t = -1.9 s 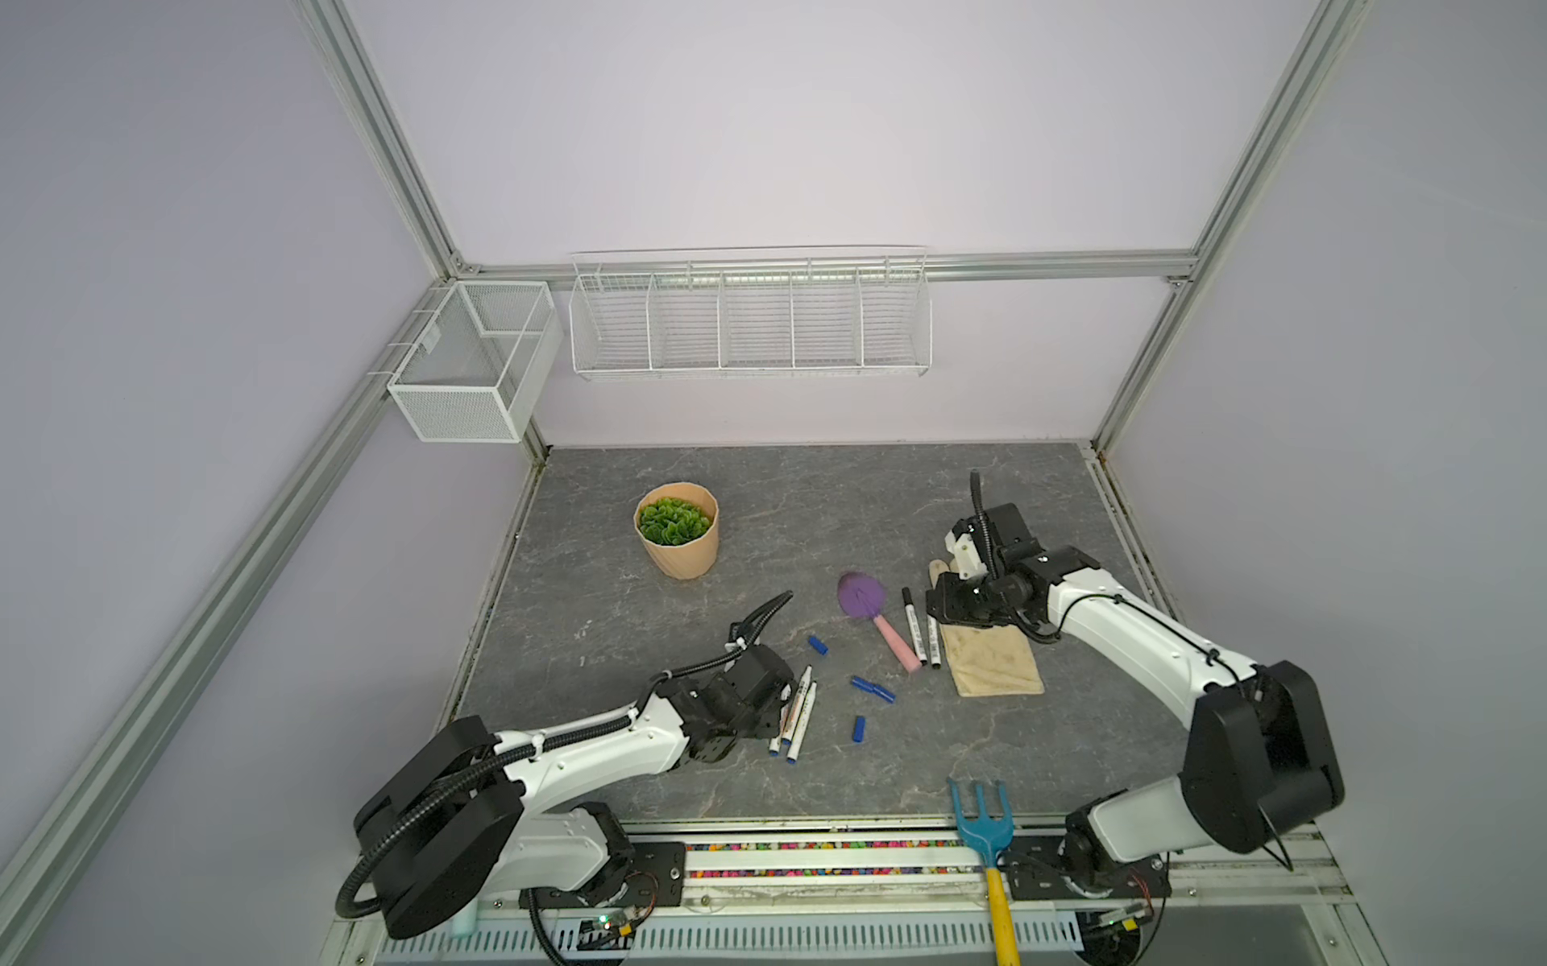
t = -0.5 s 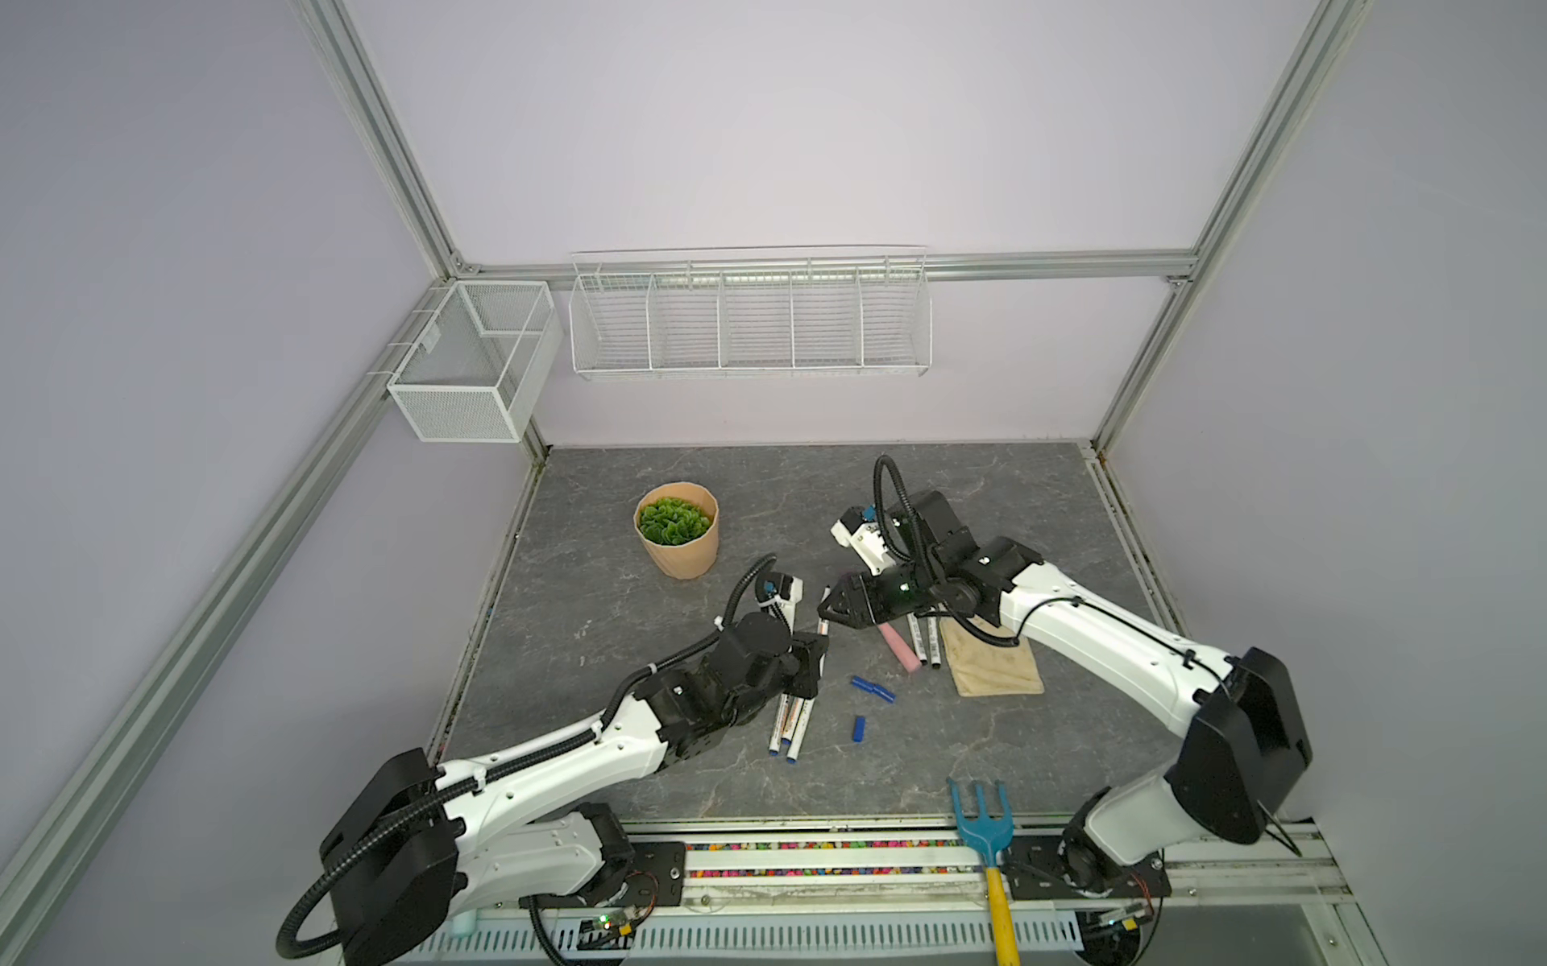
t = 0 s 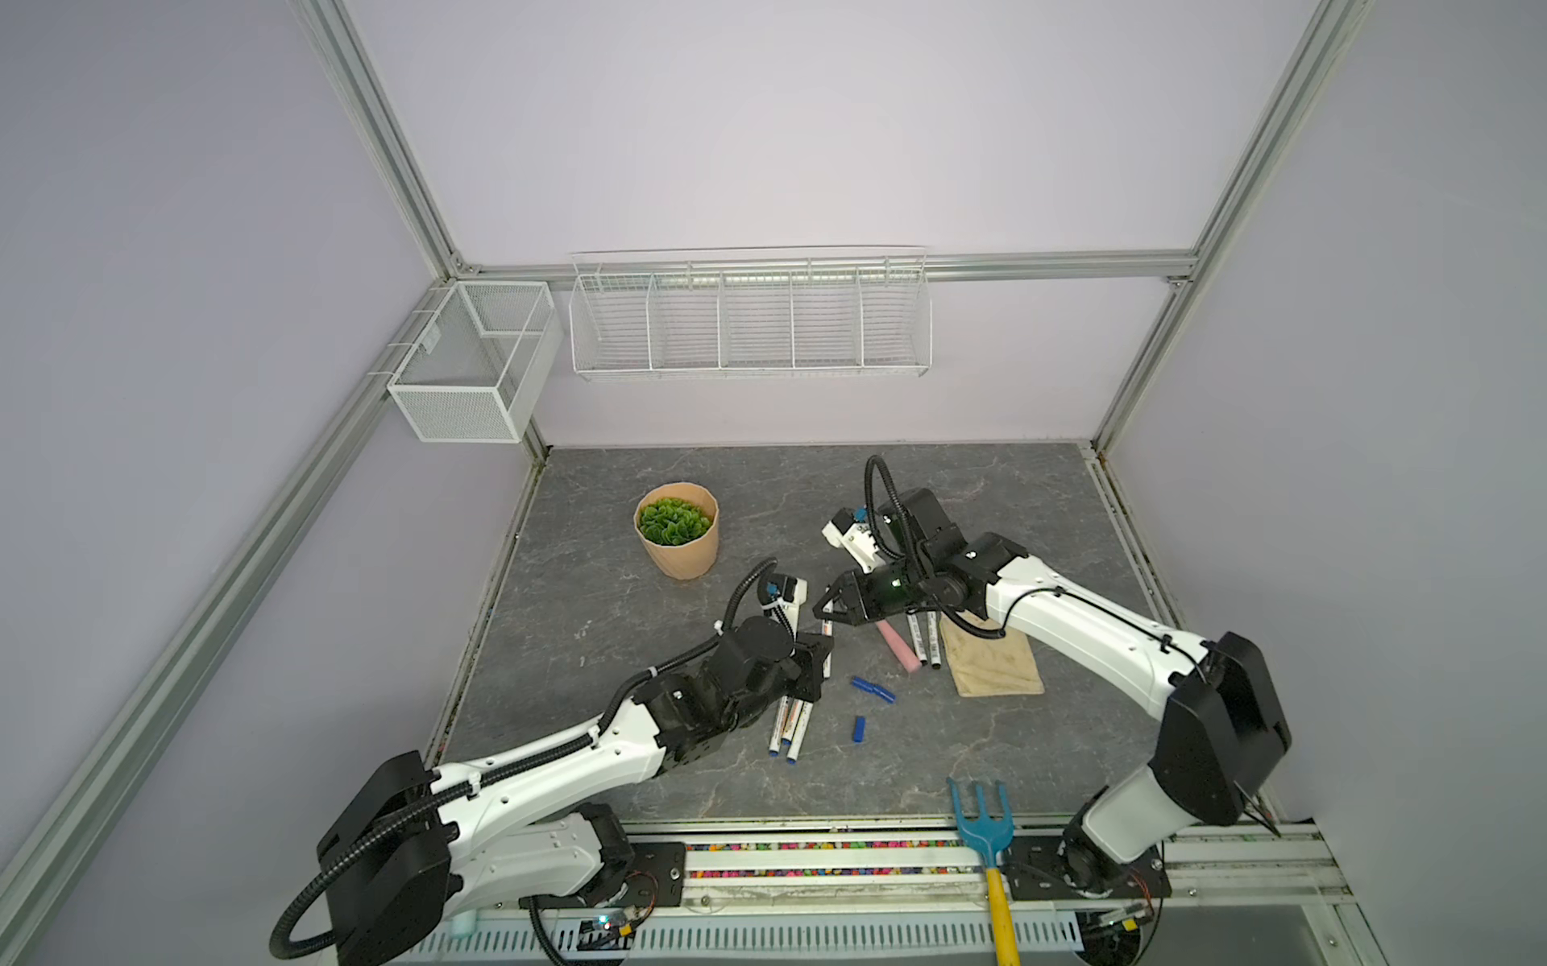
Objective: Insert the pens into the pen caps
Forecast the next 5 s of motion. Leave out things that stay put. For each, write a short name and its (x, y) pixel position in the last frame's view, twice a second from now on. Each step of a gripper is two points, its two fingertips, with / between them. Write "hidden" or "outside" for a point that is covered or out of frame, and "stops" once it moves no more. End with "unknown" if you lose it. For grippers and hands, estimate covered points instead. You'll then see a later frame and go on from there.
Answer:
white marker pen: (822, 659) (822, 659) (822, 657) (767, 661) (751, 666) (753, 668) (781, 673) (806, 663) (825, 652) stops
blue pen cap: hidden hidden hidden (817, 645) hidden hidden (846, 580) (844, 593) (841, 606) stops
robot's left gripper: (823, 640)/(829, 641) (819, 641)/(842, 646) (831, 642)/(837, 644) (765, 673)/(772, 673) (751, 683)/(758, 682) (754, 686)/(761, 685) (778, 693)/(785, 693) (823, 668)/(829, 670) stops
robot's right gripper: (816, 612)/(821, 611) (818, 612)/(823, 612) (820, 610)/(825, 609) (822, 630)/(840, 628) (808, 647)/(826, 638) (813, 645)/(823, 637) (842, 597)/(847, 595) (837, 588)/(841, 588) (829, 597)/(833, 596) stops

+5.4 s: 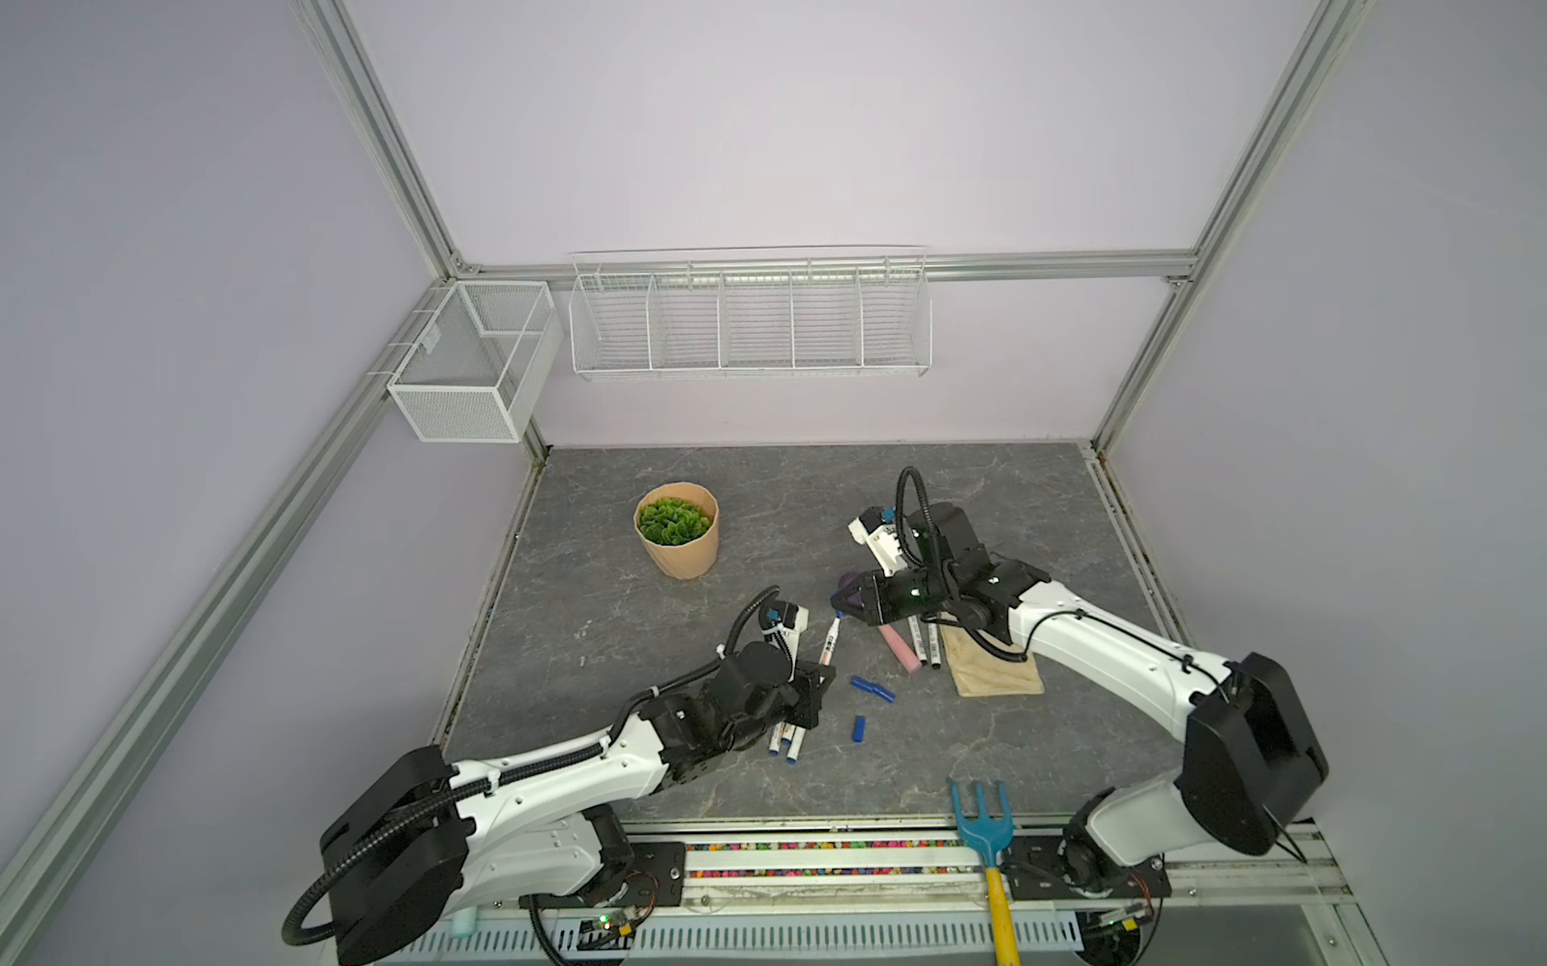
white marker pen: (824, 654) (826, 652) (825, 650) (833, 634) (845, 625) (847, 627) (839, 633) stops
blue pen cap: (841, 609) (840, 606) (837, 604) (844, 586) (854, 572) (854, 577) (843, 590) (832, 603) stops
robot's left gripper: (825, 670)/(831, 672) (826, 668)/(832, 670) (827, 665)/(833, 666) (835, 646)/(841, 647) (854, 621)/(860, 624) (859, 626)/(865, 629) (844, 606)/(851, 610) (840, 647)/(847, 650) (845, 650)/(851, 654) (837, 651)/(844, 655) (837, 639)/(844, 643)
robot's right gripper: (833, 602)/(837, 601) (831, 597)/(835, 597) (830, 597)/(834, 596) (835, 587)/(839, 587) (849, 569)/(852, 568) (849, 583)/(852, 581) (847, 625)/(859, 614) (845, 589)/(861, 578) (830, 605)/(838, 600) stops

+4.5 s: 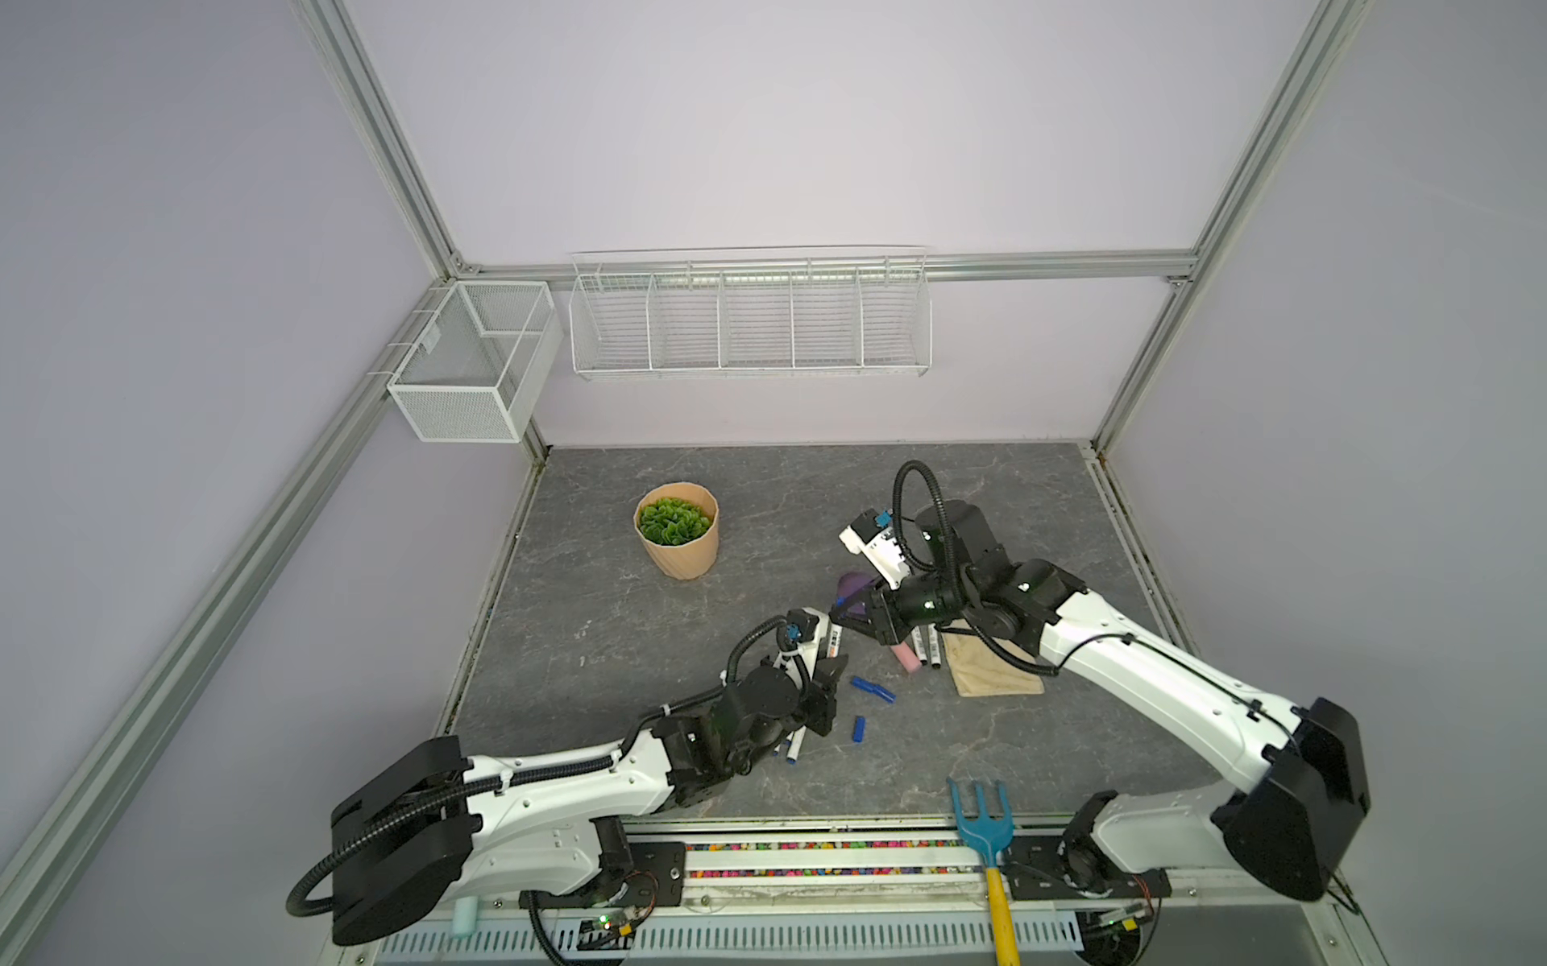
white marker pen: (829, 650) (829, 640) (858, 625) (880, 621) (919, 621) (942, 638) stops
blue pen cap: (836, 613) (839, 604) (865, 587) (885, 577) (921, 580) hidden (933, 609) (933, 609) (933, 609) hidden hidden
white marker pen: (781, 715) (781, 715) (781, 715) (781, 715) (781, 715) (781, 715) (781, 715) (781, 715) (781, 715) (792, 705) (819, 650)
robot's left gripper: (837, 651)/(844, 655) (837, 639)/(844, 643) (880, 630)/(886, 634) (891, 626)/(897, 629) (842, 613)/(874, 622) (757, 647)/(794, 647) (752, 671)/(790, 671) (756, 697)/(789, 699) (768, 701)/(791, 704) (789, 697)/(794, 698) (821, 639)/(825, 640)
robot's right gripper: (832, 621)/(836, 617) (831, 610)/(835, 607) (834, 617)/(842, 612) (852, 610)/(857, 608) (896, 602)/(902, 602) (939, 626)/(949, 626) (946, 601)/(967, 603) (944, 581)/(966, 583) (944, 582)/(965, 583) (930, 586)/(950, 587) (850, 614)/(867, 609)

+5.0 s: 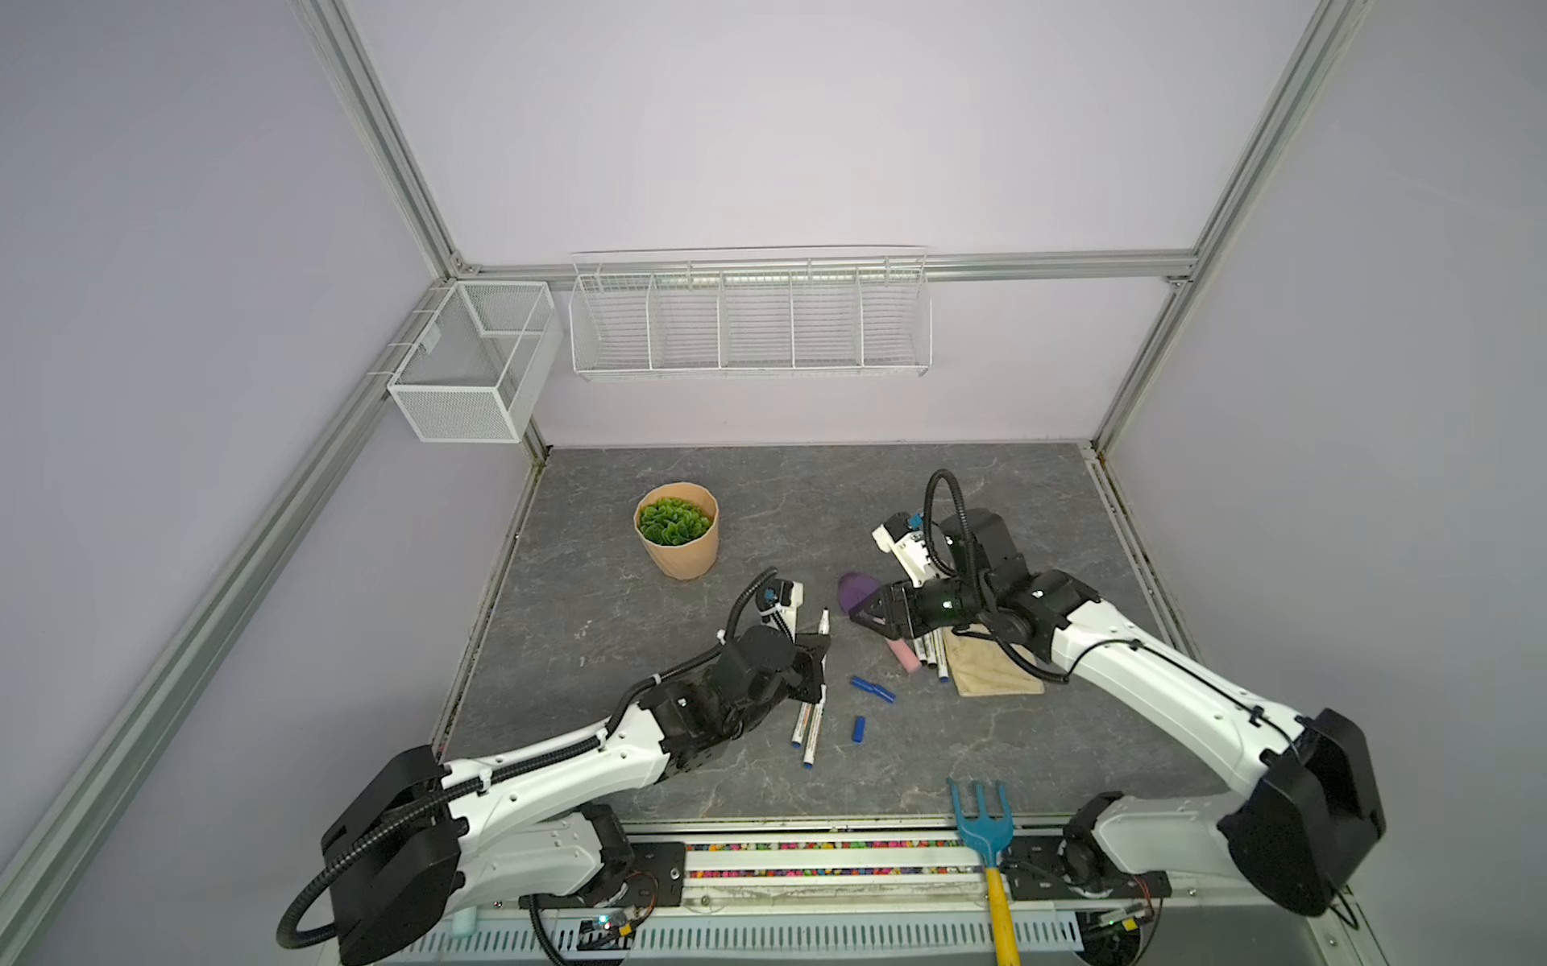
white marker pen: (819, 650) (829, 662) (834, 657) (834, 647) (836, 641) (813, 639) (771, 636) (767, 636) (769, 638) (780, 642) (826, 653)
robot's left gripper: (821, 639)/(825, 640) (830, 631)/(835, 632) (825, 631)/(844, 636) (828, 659)/(846, 665) (840, 640)/(858, 647) (808, 642)/(814, 643) (773, 646)/(779, 646) (766, 643)/(771, 643) (761, 644)/(767, 644) (781, 660)/(787, 661) (847, 669)/(853, 671)
robot's right gripper: (850, 614)/(867, 609) (825, 618)/(838, 613) (823, 617)/(827, 615) (831, 602)/(835, 601) (831, 603)/(835, 601) (839, 648)/(856, 640) (859, 738)/(877, 728) (844, 731)/(862, 721) (853, 729)/(860, 722) (858, 665)/(863, 662) (868, 615)/(873, 613)

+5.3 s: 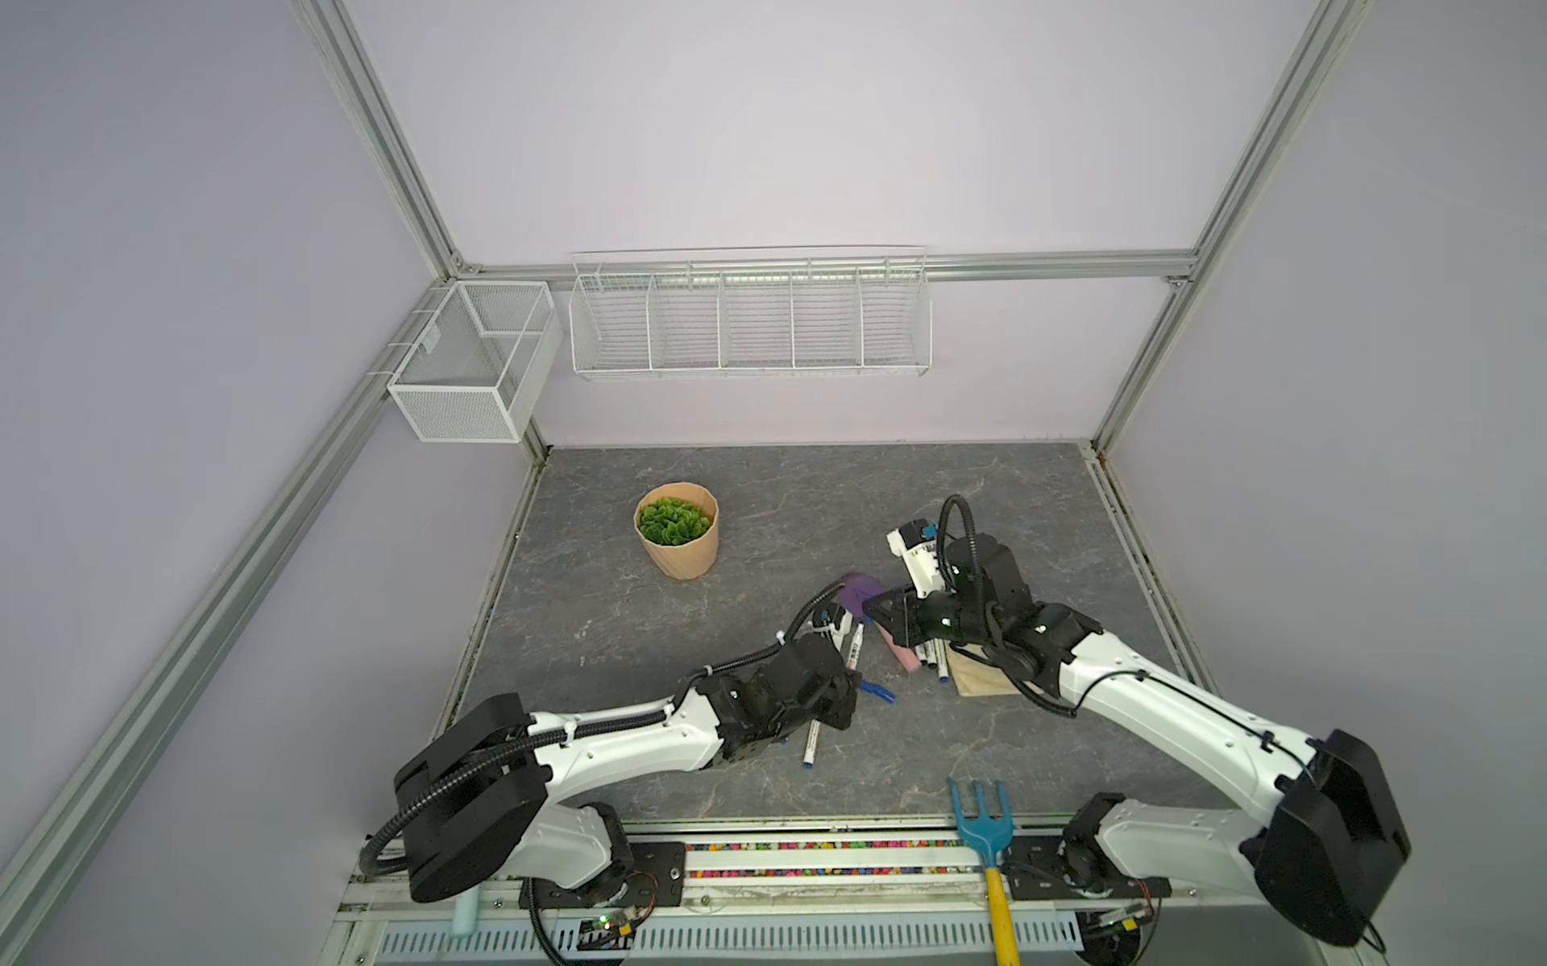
white marker pen: (851, 659) (851, 660) (851, 658) (852, 657) (851, 661) (848, 665) (845, 668) (838, 664) (859, 640) (885, 629) (933, 638)
blue pen cap: (865, 611) (864, 614) (862, 615) (861, 616) (859, 621) (855, 626) (852, 631) (844, 629) (861, 601) (889, 583) hidden
robot's left gripper: (851, 676)/(857, 678) (852, 676)/(858, 678) (855, 669)/(861, 671) (856, 661)/(861, 663) (855, 673)/(860, 676) (854, 671)/(859, 674) (853, 671)/(858, 673) (839, 673)/(844, 676) (868, 649)/(873, 651) (883, 631)/(889, 634) (799, 648)/(830, 654)
robot's right gripper: (864, 605)/(869, 604) (859, 609)/(863, 608) (857, 611)/(861, 610) (857, 610)/(860, 609) (858, 625)/(862, 624) (858, 626)/(861, 624) (853, 631)/(856, 629) (841, 637)/(845, 635) (851, 635)/(859, 631) (869, 615)/(874, 614) (946, 628)/(953, 629)

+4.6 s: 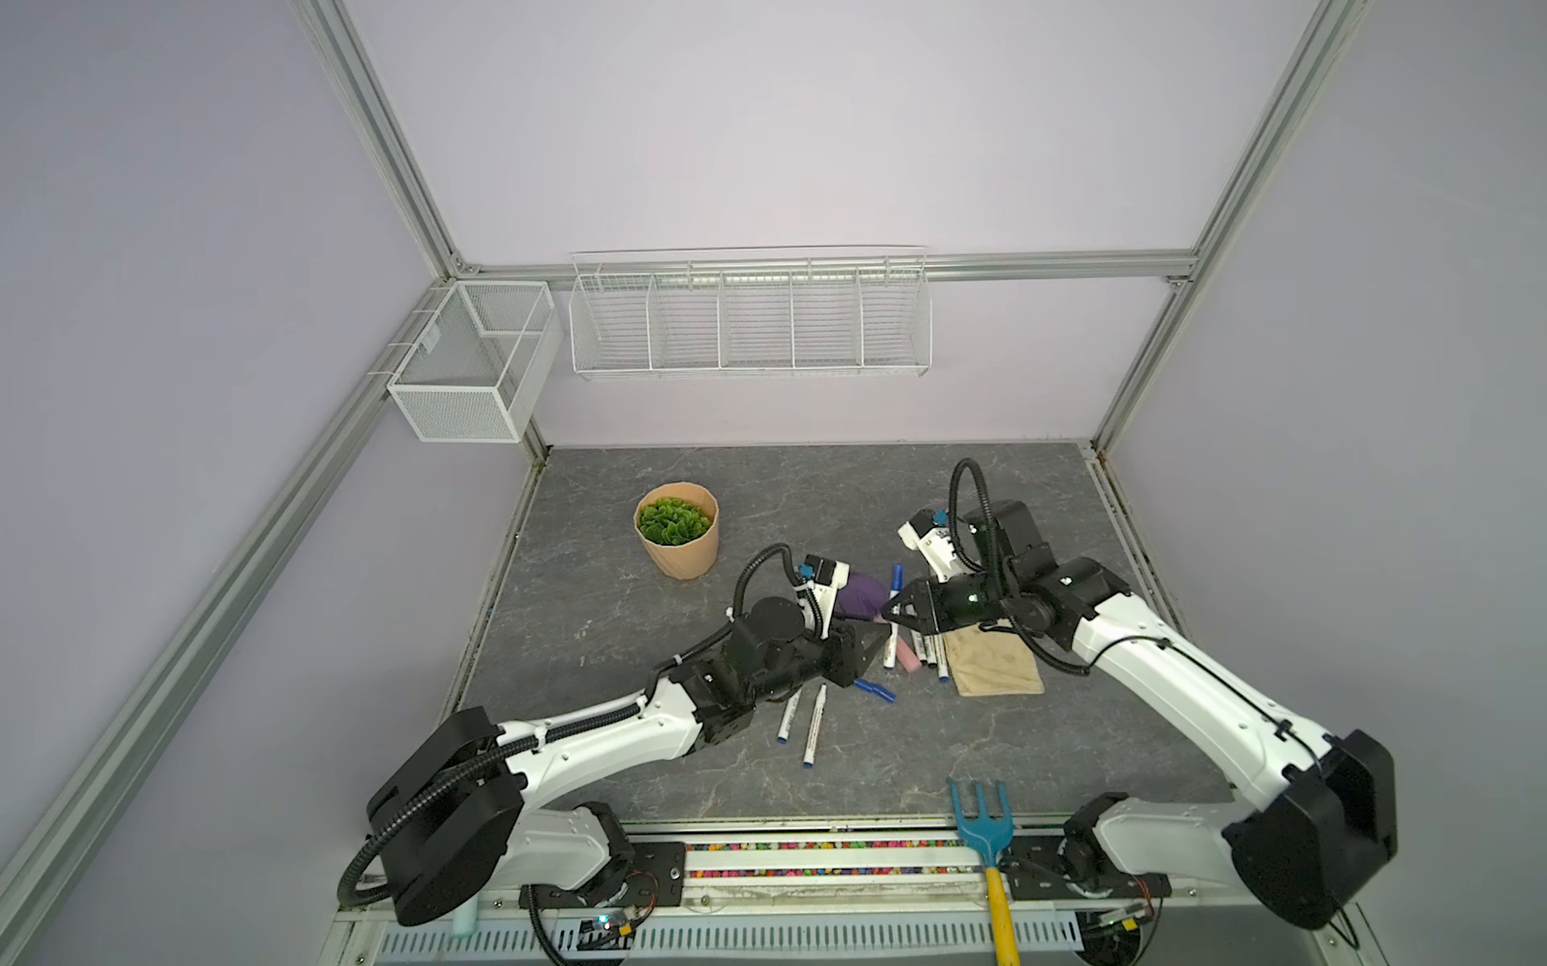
white marker pen: (892, 628) (948, 642) (968, 647) stops
blue pen cap: (897, 580) hidden hidden (972, 618) hidden hidden hidden hidden hidden hidden (972, 618)
white marker pen: (790, 705) (790, 705) hidden hidden hidden (830, 653) (839, 643) (839, 642) (819, 633) (807, 628) (798, 633)
robot's left gripper: (869, 623)/(889, 631) (779, 661)/(812, 666) (766, 696)/(800, 702) (769, 709)/(797, 715) (794, 709)/(798, 710) (833, 661)/(837, 662) (842, 648)/(845, 650) (841, 649)/(856, 653) (826, 648)/(832, 649) (808, 643)/(813, 643) (801, 647)/(807, 648)
robot's right gripper: (883, 612)/(888, 612) (952, 635)/(959, 636) (948, 631)/(971, 633) (954, 602)/(978, 606) (929, 612)/(951, 614) (845, 627)/(864, 625) (838, 623)/(848, 622) (835, 624)/(840, 623) (843, 645)/(860, 642) (885, 726)/(905, 723) (870, 685)/(892, 681)

